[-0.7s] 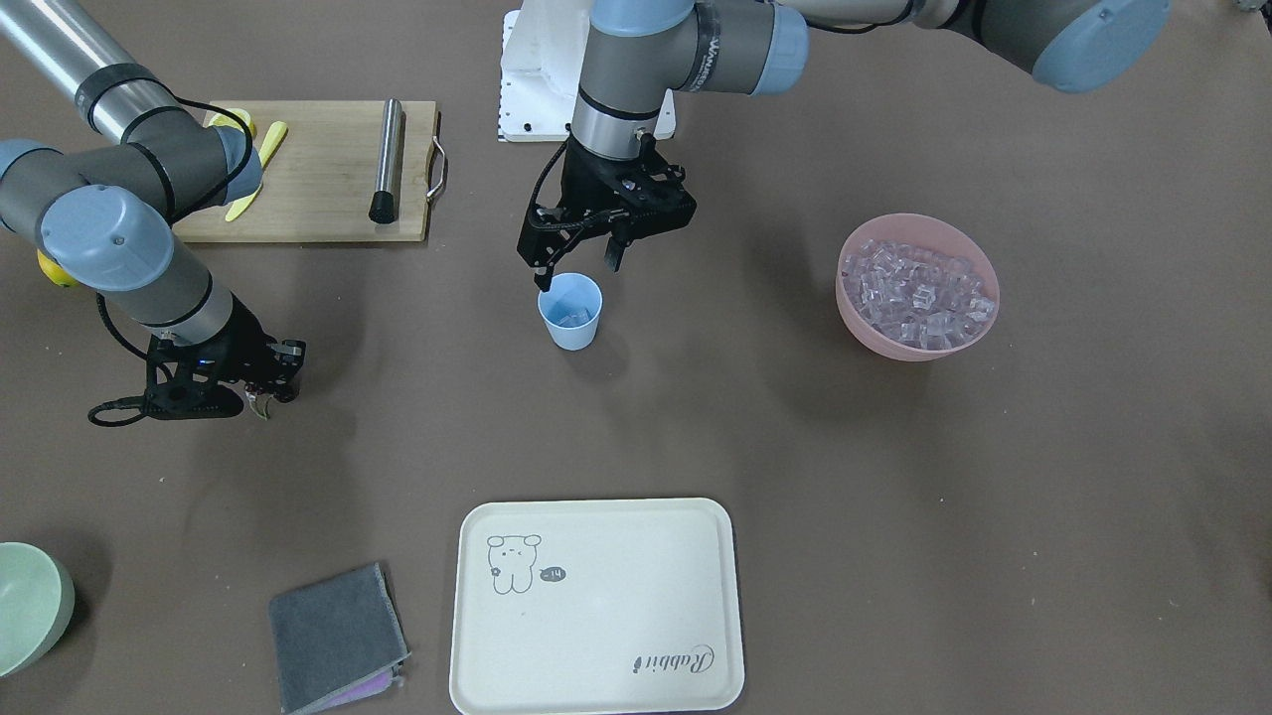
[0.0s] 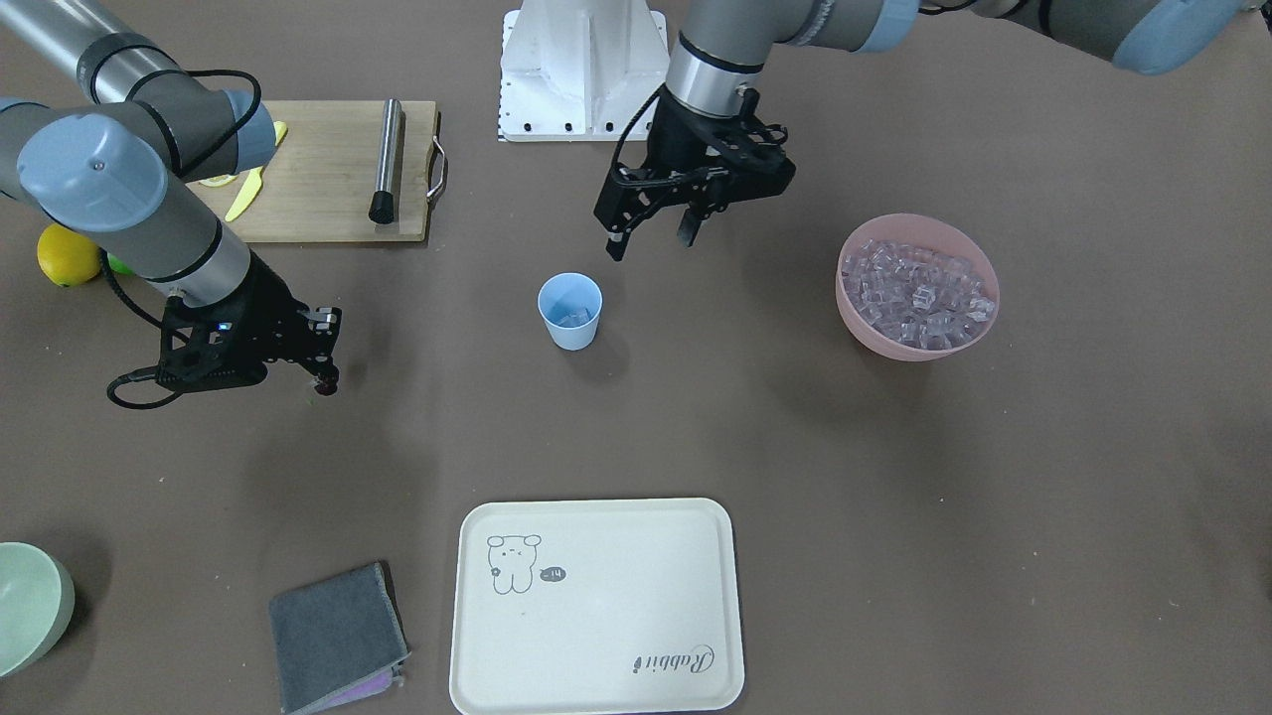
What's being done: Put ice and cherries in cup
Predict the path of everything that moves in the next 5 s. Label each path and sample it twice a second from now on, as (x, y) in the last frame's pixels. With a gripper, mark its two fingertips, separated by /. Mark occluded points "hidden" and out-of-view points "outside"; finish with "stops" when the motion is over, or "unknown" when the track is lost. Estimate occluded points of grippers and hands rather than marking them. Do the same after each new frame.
dark red cherries: (324, 385) (453, 332) (522, 301) (546, 289) (554, 298) (563, 306) stops
robot's left gripper: (675, 246)/(610, 258) (788, 246)/(725, 260) (836, 253)/(773, 267) (841, 249)/(780, 266) (837, 247)/(778, 267) (833, 246)/(774, 266) (842, 250)/(782, 268) (1020, 283)/(940, 287) (1255, 268)/(1168, 254) outside/(1239, 223) outside/(1261, 222)
robot's right gripper: (324, 374)/(319, 374) (456, 314)/(451, 315) (542, 279)/(536, 280) (560, 262)/(555, 264) (573, 254)/(568, 255) (580, 260)/(561, 264) (522, 282)/(495, 286) (256, 303)/(190, 313) outside outside outside

